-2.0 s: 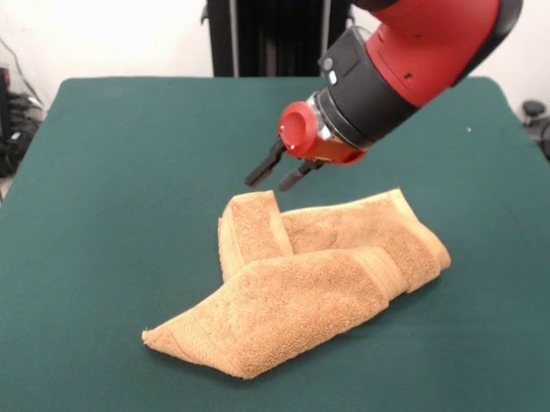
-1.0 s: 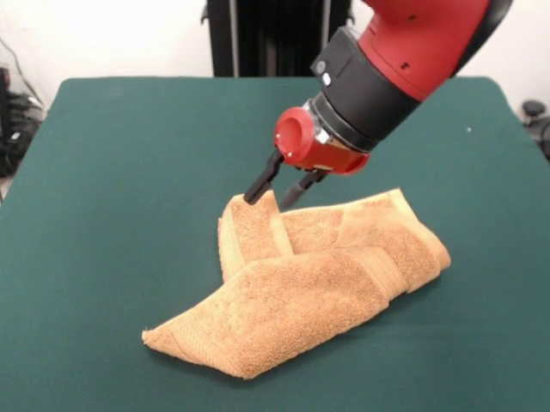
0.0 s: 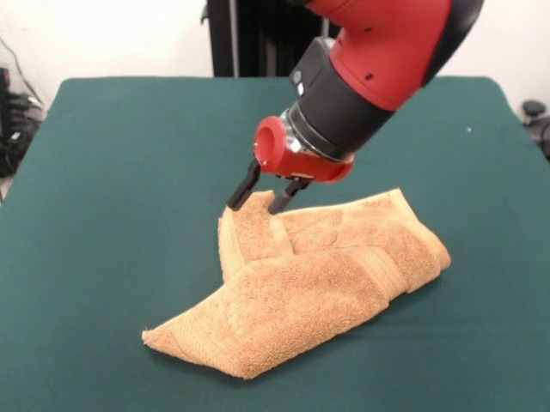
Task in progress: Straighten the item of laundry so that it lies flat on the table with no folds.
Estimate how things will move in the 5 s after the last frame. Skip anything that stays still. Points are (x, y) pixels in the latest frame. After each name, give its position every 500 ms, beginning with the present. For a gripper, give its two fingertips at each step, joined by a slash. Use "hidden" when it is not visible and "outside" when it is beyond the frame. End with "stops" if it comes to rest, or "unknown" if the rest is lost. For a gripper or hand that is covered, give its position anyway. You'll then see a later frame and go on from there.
gripper: (265, 213)/(237, 209) (269, 224)/(240, 221) (275, 234)/(246, 232) (276, 234)/(247, 232) (278, 232)/(255, 231) (279, 233)/(279, 233) (289, 234)/(289, 234) (300, 232)/(278, 232) (305, 231)/(276, 230) (310, 230)/(282, 230) (298, 222)/(272, 222)

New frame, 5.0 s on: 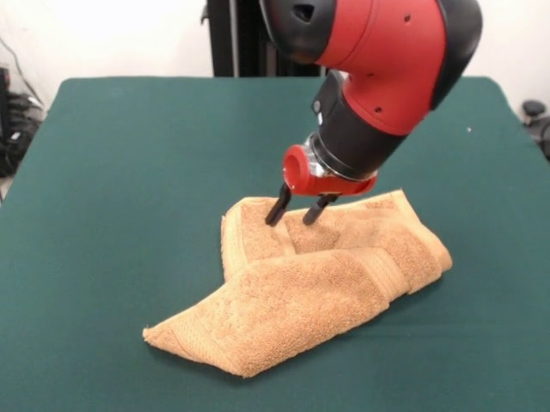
orange towel: (301, 281) (301, 281) (300, 281) (297, 280) (297, 280) (297, 280) (297, 280) (295, 279) (285, 275) (254, 267) (200, 253)
gripper: (301, 224)/(275, 224) (290, 217)/(264, 216) (277, 218)/(251, 218) (269, 220)/(243, 220) (268, 220)/(244, 220) (257, 222)/(257, 222) (257, 221)/(257, 221) (252, 210)/(252, 210) (197, 192)/(197, 192) (146, 176)/(146, 176) (105, 168)/(105, 168)

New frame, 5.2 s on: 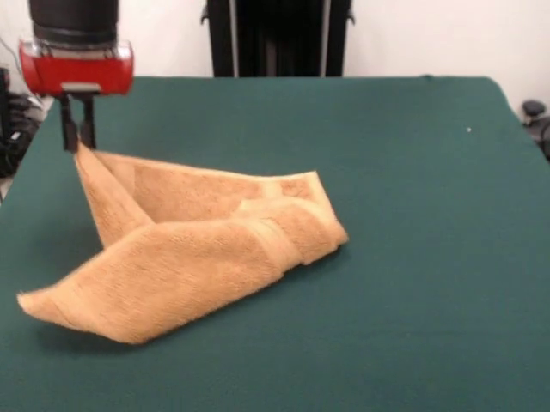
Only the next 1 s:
orange towel: (179, 245) (140, 197) (135, 192)
gripper: (95, 158)/(95, 158) (81, 73)/(81, 73) outside

